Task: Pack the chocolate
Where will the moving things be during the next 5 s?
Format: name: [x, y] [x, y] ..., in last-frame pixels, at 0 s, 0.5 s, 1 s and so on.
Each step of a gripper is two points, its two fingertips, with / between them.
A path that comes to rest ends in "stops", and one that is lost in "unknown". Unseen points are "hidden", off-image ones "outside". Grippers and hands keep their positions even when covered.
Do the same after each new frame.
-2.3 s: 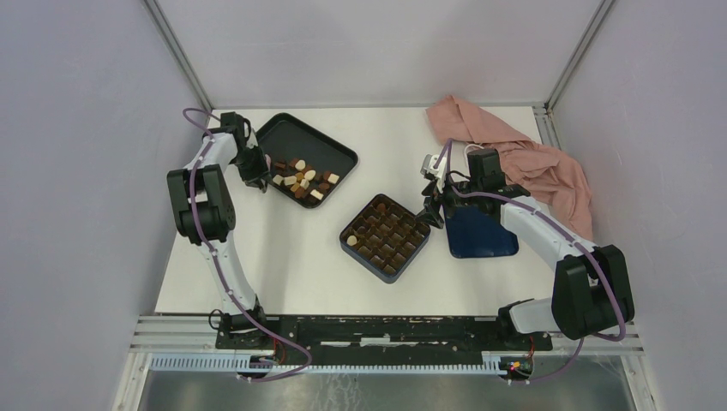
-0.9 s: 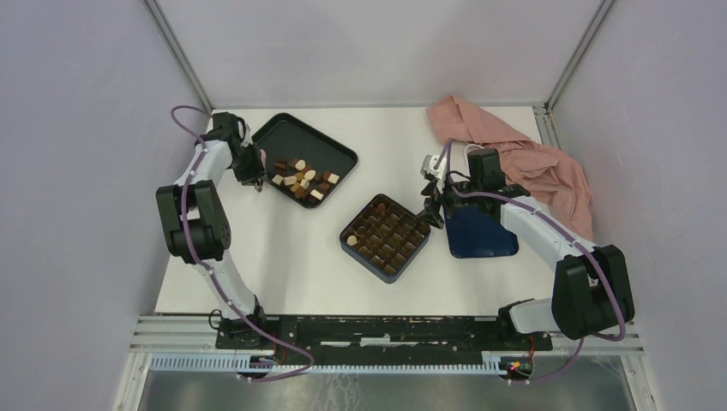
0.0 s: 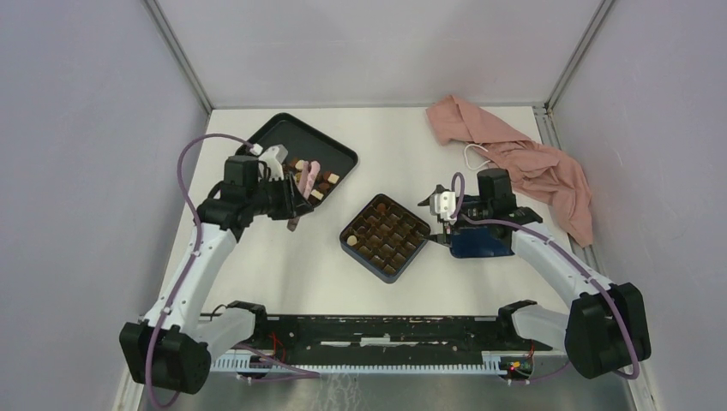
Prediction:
pink-tipped tongs: [302, 194] [327, 221] [340, 237] [351, 251] [354, 257] [354, 257] [354, 257] [356, 252] [358, 246] [332, 211] [295, 184]
robot's left gripper: [306, 208]/[312, 207] [329, 234]/[335, 235] [347, 270]/[354, 273] [348, 270]/[356, 273] [347, 271]/[355, 274] [346, 272]/[354, 275] [346, 272]/[354, 275] [344, 272]/[354, 276] [348, 267]/[358, 270] [316, 204]/[324, 203] [279, 181]/[286, 178]

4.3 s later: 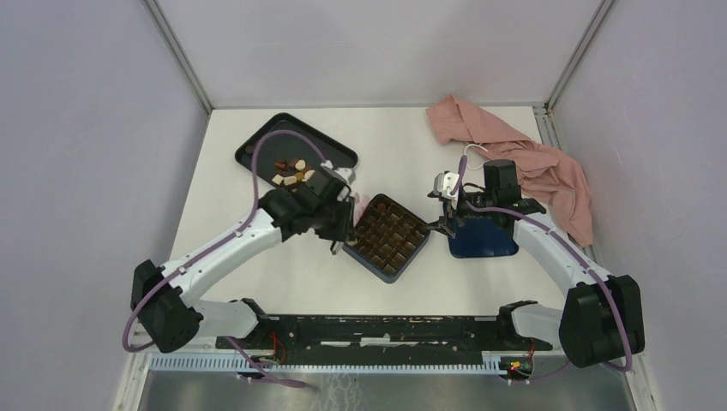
pink-tipped tongs: [348, 223] [310, 195] [273, 167] [276, 173] [277, 175] [279, 177] [278, 177] [275, 174] [290, 191] [304, 207] [308, 213]
robot's left gripper: [345, 235]/[353, 237] [287, 188]/[295, 186] [274, 180]/[281, 177] [277, 187]/[284, 184] [278, 190]/[285, 187] [280, 192]/[288, 189] [277, 195]/[286, 192] [275, 189]/[283, 186] [281, 199]/[289, 195] [304, 222]/[312, 220] [310, 230]/[318, 227]

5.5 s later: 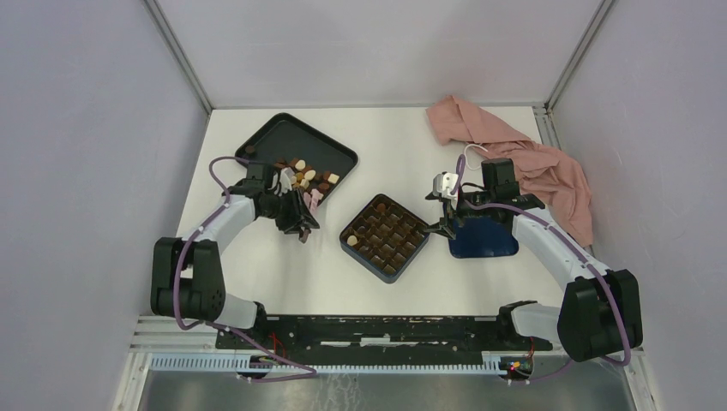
robot's left gripper: [311, 230]/[318, 226] [307, 226]/[314, 221] [309, 223]/[315, 218] [312, 224]/[319, 218] [316, 221]/[322, 216] [317, 218]/[323, 212] [317, 219]/[322, 215] [314, 225]/[321, 220] [314, 228]/[321, 224] stops

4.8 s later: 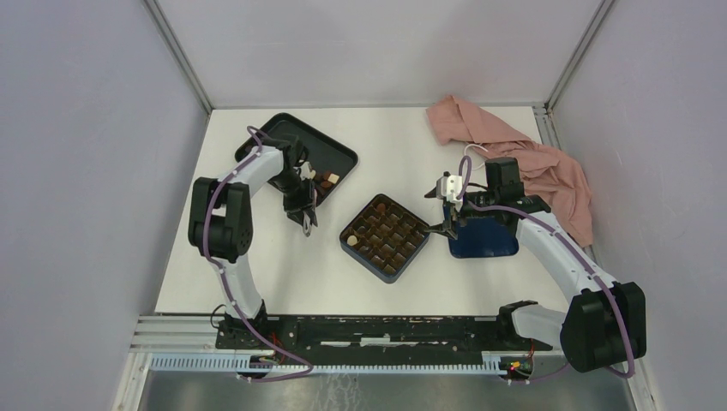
square compartmented chocolate box: [385, 237] [385, 237] [385, 237] [385, 237] [385, 237] [385, 237] [387, 238] [390, 240] [394, 234] [399, 221] [395, 226]
pink-tipped tongs: [309, 210] [309, 207] [309, 205] [307, 201] [304, 198] [301, 194] [302, 196] [303, 198] [307, 200] [315, 204] [327, 212]
robot's left gripper: [309, 227]/[316, 225] [310, 229]/[317, 228] [311, 223]/[317, 223] [305, 220]/[311, 218] [305, 215]/[310, 213] [309, 208]/[314, 206] [309, 213]/[314, 210] [311, 212]/[315, 211] [315, 217]/[319, 215] [324, 219]/[328, 219] [334, 228]/[338, 228]
robot's right gripper: [424, 228]/[425, 197] [424, 228]/[425, 197] [424, 228]/[425, 197] [424, 229]/[424, 197] [421, 225]/[423, 195] [402, 210]/[410, 192] [403, 215]/[409, 202] [408, 215]/[410, 210] [412, 206]/[412, 206] [417, 191]/[417, 191] [415, 195]/[415, 195]

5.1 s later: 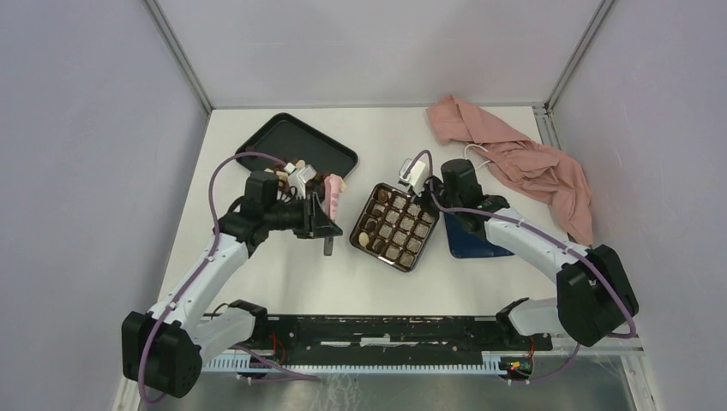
square compartmented chocolate box: [394, 227] [389, 241] stops
pink-tipped tongs: [331, 215] [344, 237] [355, 256] [359, 258] [361, 261] [363, 261] [367, 247] [376, 227] [388, 223] [399, 221] [404, 223]
white chocolate piece: [342, 186] [359, 210] hidden hidden hidden hidden [375, 240] hidden hidden hidden hidden
robot's left gripper: [338, 231]/[342, 232] [349, 255]/[353, 255] [354, 275]/[360, 275] [358, 274]/[364, 275] [357, 277]/[363, 278] [357, 277]/[365, 278] [362, 264]/[370, 266] [379, 243]/[385, 245] [390, 234]/[395, 236] [404, 235]/[410, 238] [407, 232]/[415, 237]
robot's right gripper: [412, 196]/[412, 196] [406, 211]/[406, 211] [406, 211]/[406, 211] [403, 215]/[407, 209] [403, 212]/[413, 197] [405, 207]/[419, 187] [409, 204]/[422, 181] [410, 213]/[416, 183] [403, 203]/[415, 190] [394, 206]/[406, 198] [398, 200]/[402, 198]

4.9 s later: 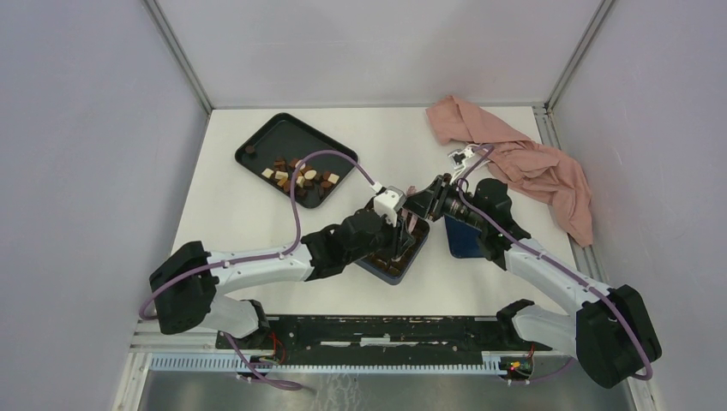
pink-tipped tongs: [404, 223] [403, 228] [403, 228] [403, 228] [397, 225] [362, 209] [314, 176] [288, 170] [268, 161] [252, 154] [248, 152]
robot's left gripper: [407, 233]/[415, 238] [403, 237]/[413, 243] [405, 235]/[413, 240] [403, 234]/[413, 240] [401, 234]/[408, 237] [371, 224]/[378, 226] [315, 178]/[322, 176] [288, 186]/[294, 183] [274, 168]/[281, 165] [254, 168]/[261, 164] [252, 168]/[259, 165]
robot's right gripper: [398, 200]/[402, 199] [399, 207]/[402, 207] [401, 205]/[404, 206] [401, 206]/[404, 208] [399, 206]/[404, 209] [403, 207]/[413, 194] [407, 209]/[414, 180] [403, 215]/[406, 184] [403, 224]/[404, 195] stops

